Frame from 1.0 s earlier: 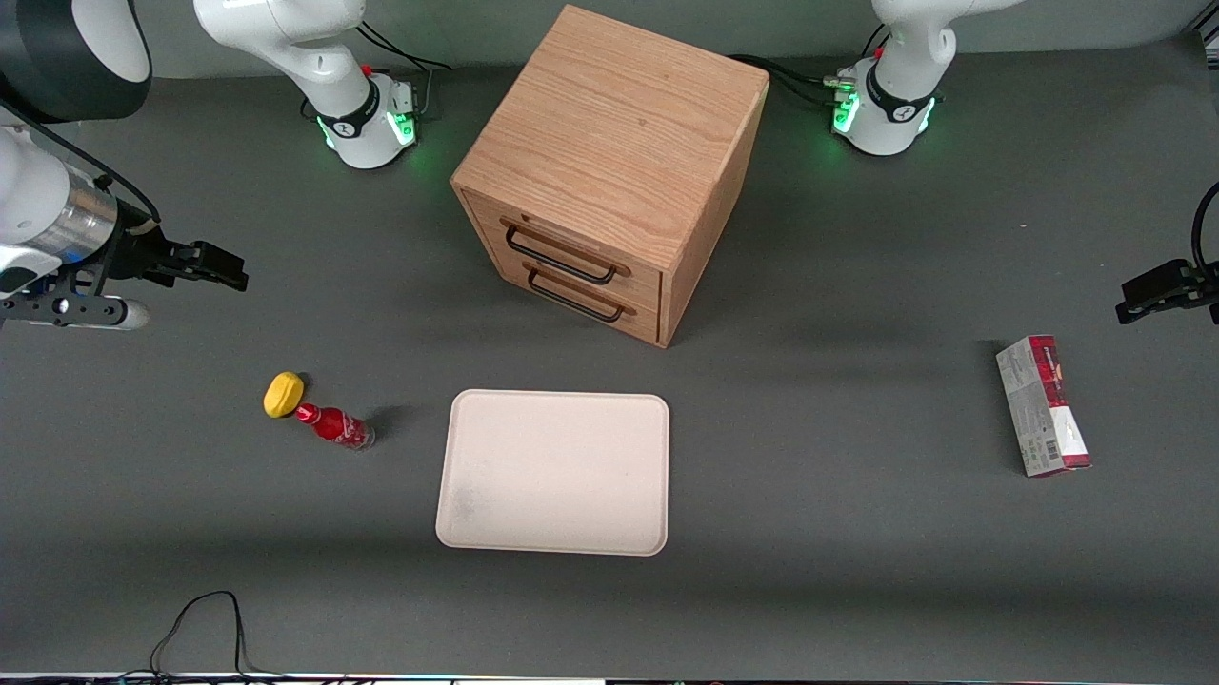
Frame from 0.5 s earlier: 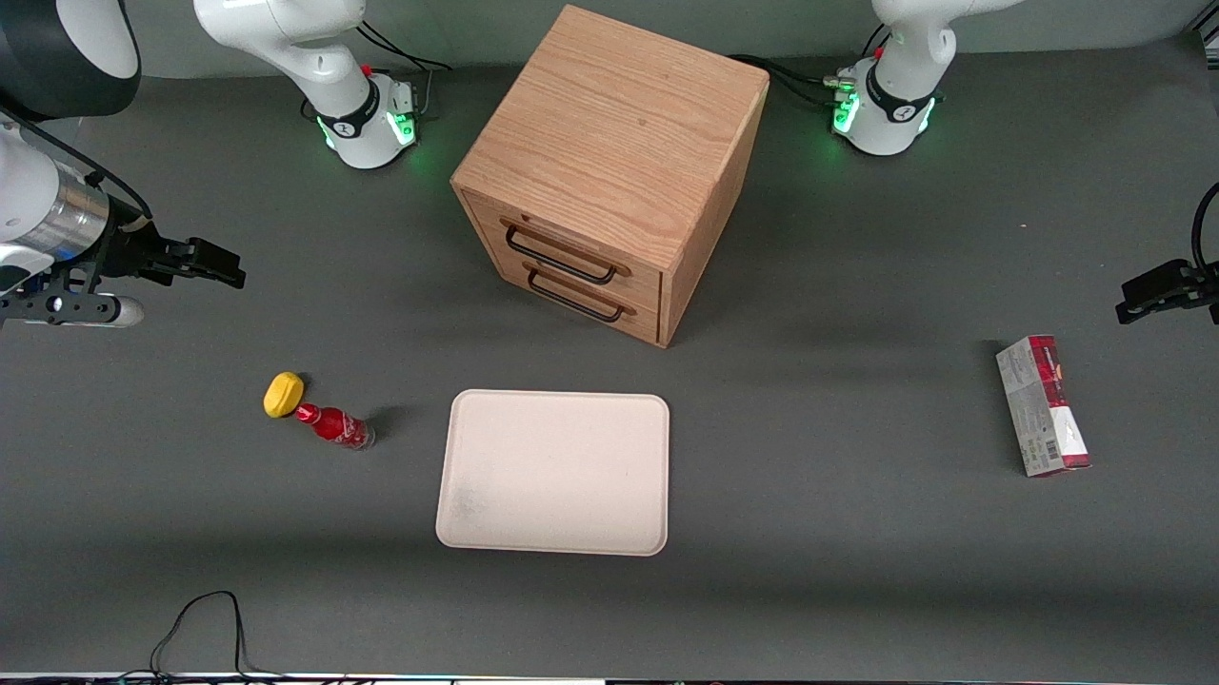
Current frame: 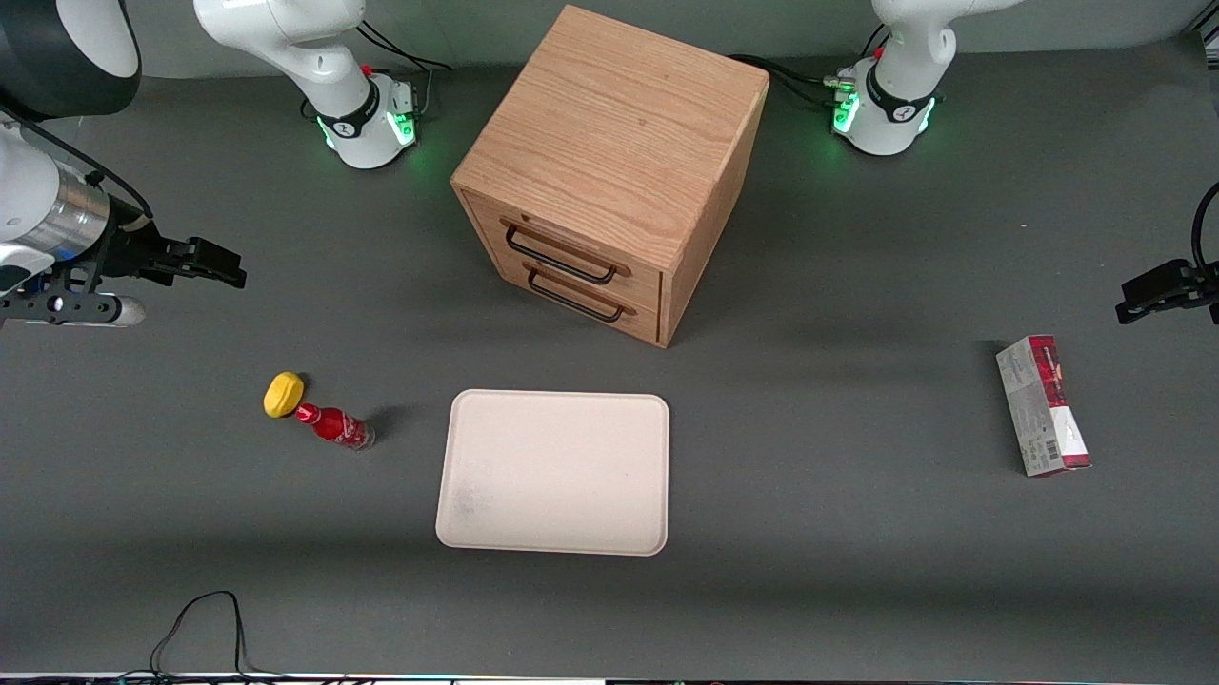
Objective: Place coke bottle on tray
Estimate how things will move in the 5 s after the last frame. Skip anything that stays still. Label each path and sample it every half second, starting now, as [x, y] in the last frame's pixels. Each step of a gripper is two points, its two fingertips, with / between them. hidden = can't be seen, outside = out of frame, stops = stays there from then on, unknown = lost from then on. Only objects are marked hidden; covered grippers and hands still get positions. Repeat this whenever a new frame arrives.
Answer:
red coke bottle: [335, 426] [335, 426] [335, 426] [335, 426] [335, 426] [335, 426] [333, 425] [332, 424] [276, 378] [263, 359] [365, 435]
gripper: [176, 279]/[242, 282] [175, 333]/[243, 335] [174, 343]/[243, 345] [207, 375]/[270, 377] [261, 409]/[317, 412] [279, 408]/[332, 409] [291, 411]/[327, 411] [301, 411]/[318, 411] [235, 364]/[256, 365] [214, 339]/[236, 341] [396, 459]/[415, 466]

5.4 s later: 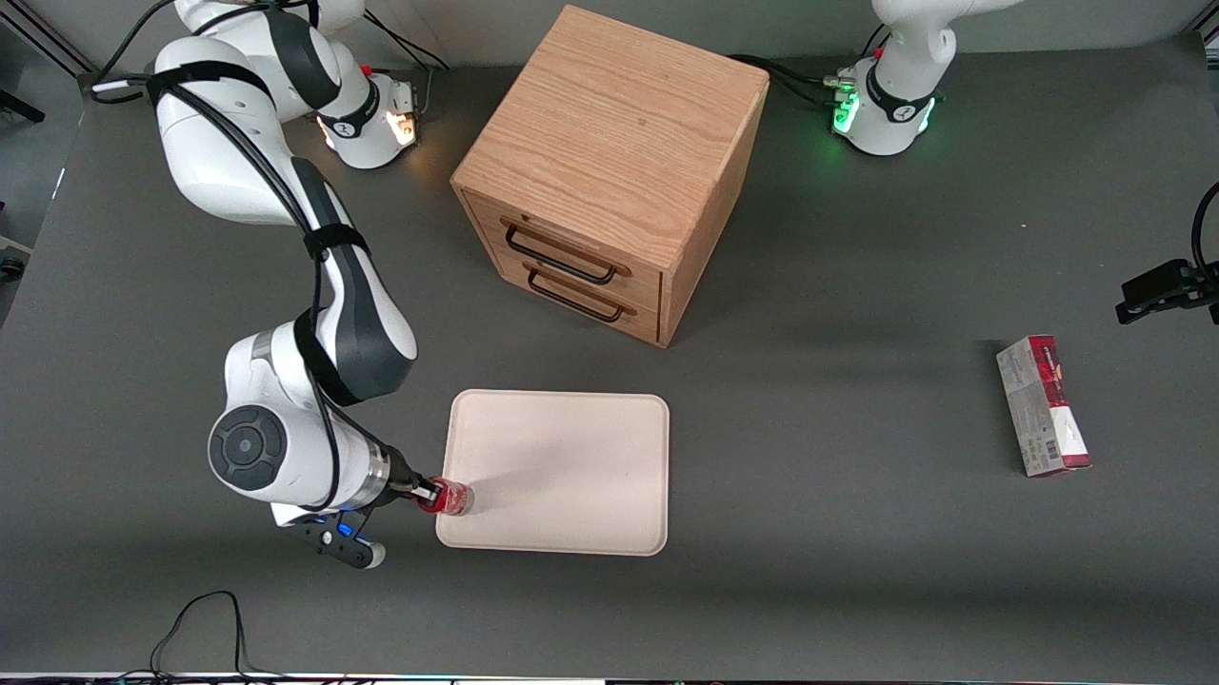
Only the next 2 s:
gripper: [415, 481]/[432, 489] [430, 486]/[447, 493] [414, 483]/[457, 502] [340, 436]/[400, 453] [207, 306]/[270, 308]

